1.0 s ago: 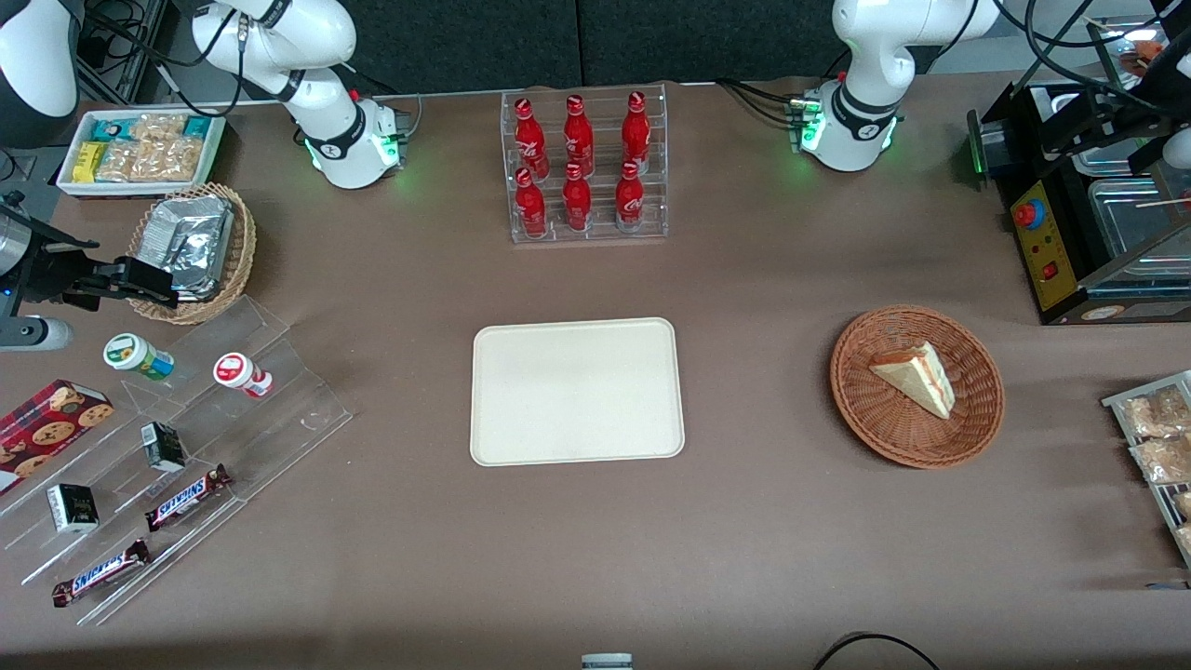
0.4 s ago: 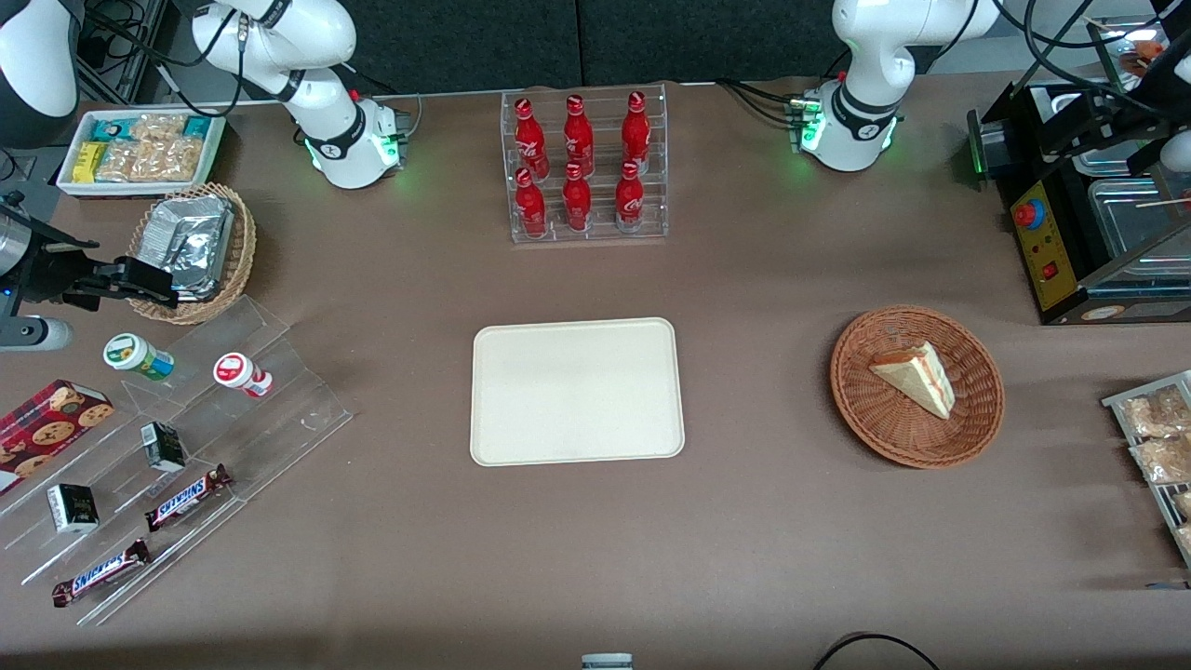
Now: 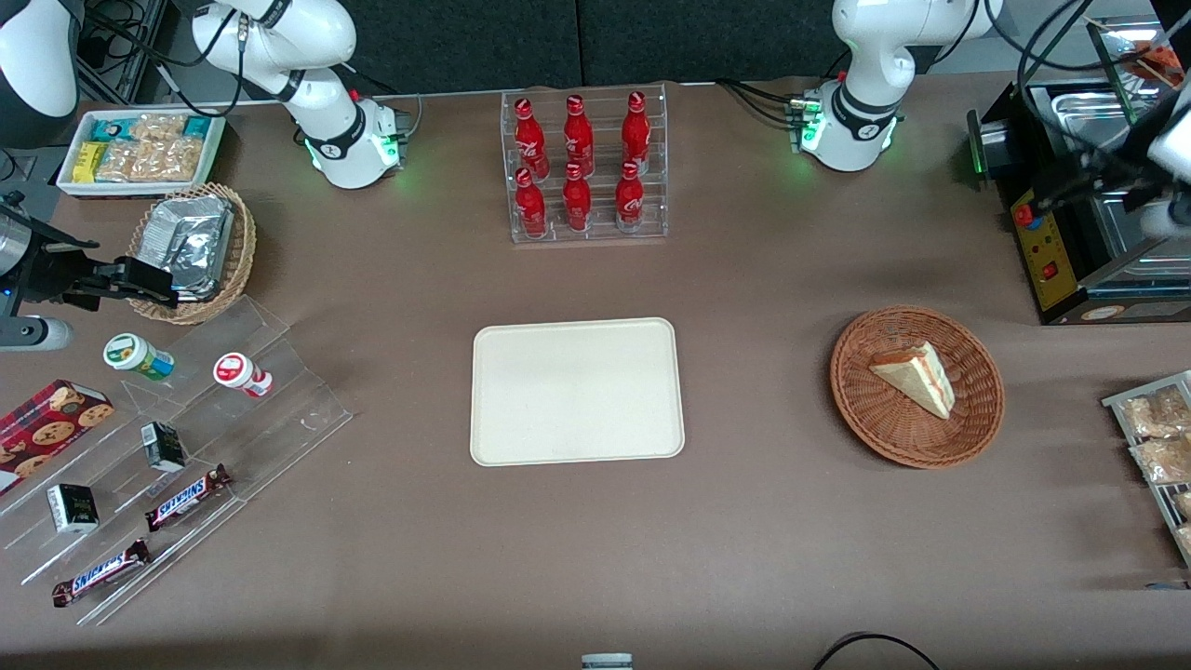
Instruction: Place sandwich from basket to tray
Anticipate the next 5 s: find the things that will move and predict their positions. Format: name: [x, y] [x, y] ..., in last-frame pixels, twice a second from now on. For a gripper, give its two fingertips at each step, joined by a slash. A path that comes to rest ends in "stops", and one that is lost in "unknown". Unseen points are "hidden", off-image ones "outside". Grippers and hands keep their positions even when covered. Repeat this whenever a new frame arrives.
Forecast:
triangular sandwich: [917, 378] [917, 378] [917, 378] [917, 378] [917, 378] [917, 378] [917, 379] [915, 382] [915, 381] [914, 359] [873, 350]
gripper: [1036, 212]/[1121, 205] [1012, 304]/[1086, 287] [982, 346]/[1036, 321] [957, 373]/[989, 335] [943, 379]/[967, 338] [930, 389]/[952, 348] [912, 391]/[933, 351] [911, 384]/[923, 361] [914, 377]/[919, 367] [924, 348]/[931, 337] [871, 335]/[883, 325]

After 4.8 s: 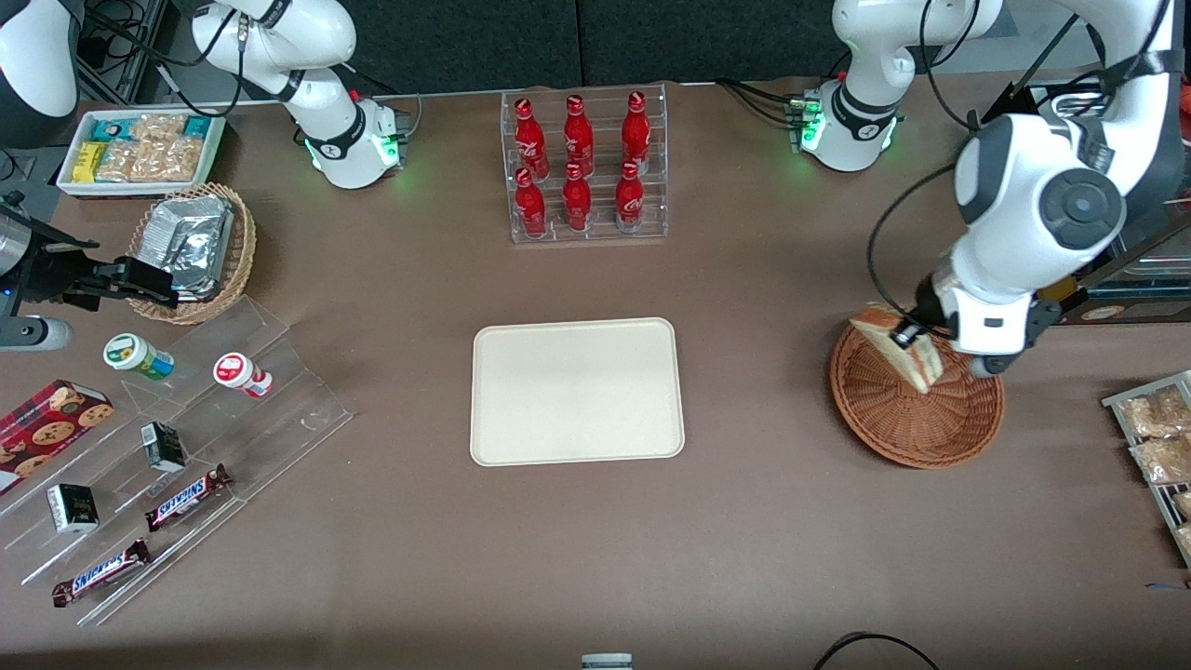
triangular sandwich: [901, 348] [820, 353] [740, 365] [660, 379] [622, 387] [601, 394] stops
gripper: [897, 337]/[907, 327] [809, 330]/[823, 323] [709, 332]/[725, 328] [646, 343]/[661, 341] [600, 352]/[614, 351] [591, 365]/[604, 365] [593, 371]/[606, 370] [585, 372]/[617, 370] [586, 367]/[636, 362] [615, 339]/[673, 326] [727, 315]/[790, 287]

